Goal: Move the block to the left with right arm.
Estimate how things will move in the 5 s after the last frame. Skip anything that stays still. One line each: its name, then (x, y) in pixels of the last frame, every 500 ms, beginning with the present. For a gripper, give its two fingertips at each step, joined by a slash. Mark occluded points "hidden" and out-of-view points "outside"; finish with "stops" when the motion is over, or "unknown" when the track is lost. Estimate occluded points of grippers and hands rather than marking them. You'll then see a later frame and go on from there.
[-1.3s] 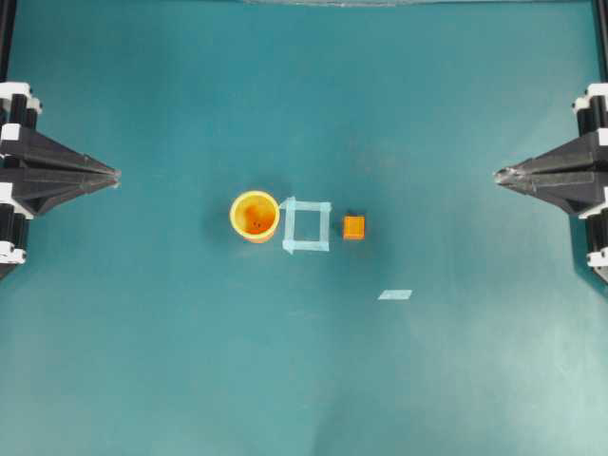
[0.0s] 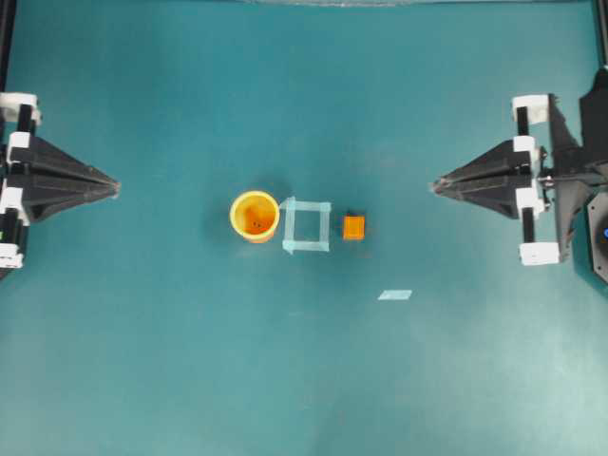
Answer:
orange block: (353, 227) (353, 227) (353, 227) (353, 227) (353, 227) (353, 227) (348, 220) (343, 213) (317, 201) (265, 183) (213, 171)
left gripper: (120, 184)/(119, 193) (92, 183)/(92, 192) (72, 182)/(71, 191) (63, 182)/(62, 190) (57, 182)/(56, 190) stops
right gripper: (430, 184)/(432, 190) (391, 190)/(392, 213) (363, 197)/(362, 232) (357, 204)/(356, 241) (351, 209)/(349, 244) (351, 215)/(349, 240) (346, 208)/(343, 233) (342, 201)/(337, 226) (316, 188)/(311, 214) (262, 168)/(258, 196) (212, 155)/(207, 186)

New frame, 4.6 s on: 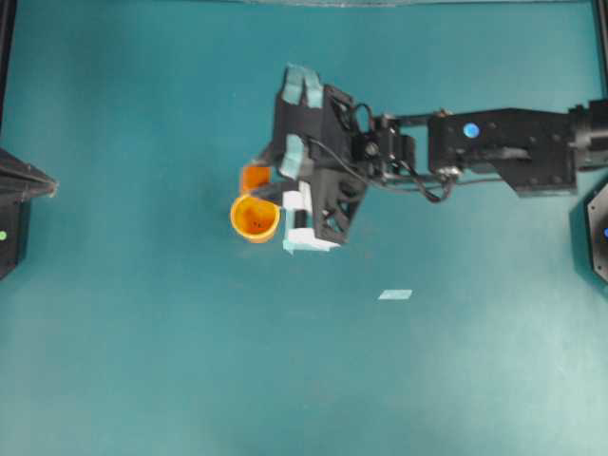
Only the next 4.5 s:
orange block: (256, 180) (204, 170) (170, 167) (156, 180) (142, 192) stops
right gripper: (253, 164)/(249, 193) (203, 153)/(199, 184) (170, 150)/(165, 183) (155, 162)/(150, 194) (140, 174)/(136, 206) stops

